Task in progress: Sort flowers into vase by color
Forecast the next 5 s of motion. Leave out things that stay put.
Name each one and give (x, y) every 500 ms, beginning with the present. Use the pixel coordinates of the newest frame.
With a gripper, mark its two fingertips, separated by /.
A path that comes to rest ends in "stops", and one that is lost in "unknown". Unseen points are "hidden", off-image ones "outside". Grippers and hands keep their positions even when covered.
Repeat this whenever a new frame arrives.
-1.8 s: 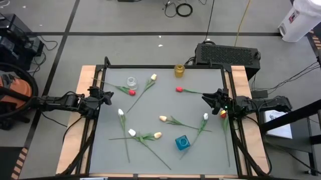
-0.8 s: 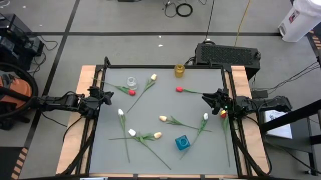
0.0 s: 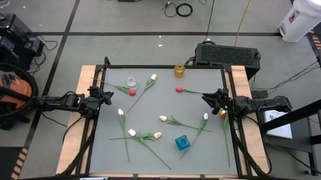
robot's right gripper: (202, 97)/(203, 95) (202, 97)/(203, 95) (202, 97)/(203, 95) (202, 97)/(203, 95) (202, 97)/(203, 94) (205, 96)/(203, 95) (212, 92)/(210, 91) (208, 91)/(209, 90) (201, 101)/(203, 100) (200, 113)/(204, 112) (202, 121)/(206, 120)

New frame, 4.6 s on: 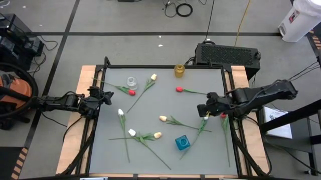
robot's right gripper: (201, 115)/(205, 115) (201, 121)/(206, 121) (202, 126)/(206, 125) stops

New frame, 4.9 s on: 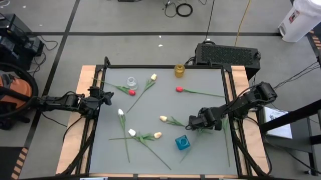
white tulip: (198, 136) (198, 136) (198, 136) (201, 138) (202, 139) (200, 138) (201, 130) (202, 120) (208, 111) (217, 105) (219, 104)
robot's right gripper: (200, 126)/(205, 126) (201, 125)/(205, 126) (201, 125)/(205, 126) (203, 126)/(203, 126) (201, 127)/(202, 127) (200, 123)/(200, 123) (198, 116)/(198, 116) (196, 107)/(196, 107) (202, 97)/(202, 97) (222, 94)/(222, 94) (217, 100)/(217, 100)

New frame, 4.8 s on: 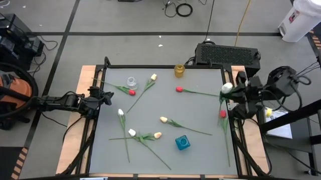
white tulip: (223, 101) (213, 108) (203, 116) (194, 122) (191, 125) (187, 128) (185, 129) (185, 131) (186, 134) (186, 136) (181, 137)
robot's right gripper: (221, 96)/(221, 96) (212, 108)/(212, 108) (198, 115)/(198, 115) (194, 118)/(194, 118) (190, 122)/(190, 122) (186, 125)/(186, 125) (183, 127)/(183, 127) (183, 128)/(183, 127) (184, 131)/(183, 127) (185, 136)/(184, 129) (189, 138)/(187, 132)

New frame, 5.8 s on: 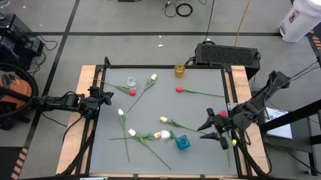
robot's left gripper: (111, 93)/(114, 93) (111, 93)/(114, 93) (111, 93)/(114, 93) (111, 93)/(114, 93) (118, 94)/(119, 94) (118, 89)/(117, 88) (118, 90)/(116, 89) (111, 79)/(107, 78) (119, 77)/(119, 77) (123, 97)/(126, 96) (117, 107)/(121, 107)
robot's right gripper: (200, 137)/(198, 131) (209, 127)/(207, 124) (207, 120)/(207, 120) (206, 117)/(206, 117) (205, 111)/(205, 111) stops

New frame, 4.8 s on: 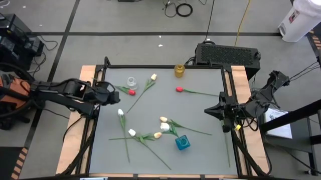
robot's left gripper: (116, 101)/(120, 101) (117, 114)/(122, 114) (117, 121)/(123, 121) (120, 123)/(125, 123) (117, 122)/(122, 123) (123, 125)/(128, 125) (127, 125)/(132, 126) stops

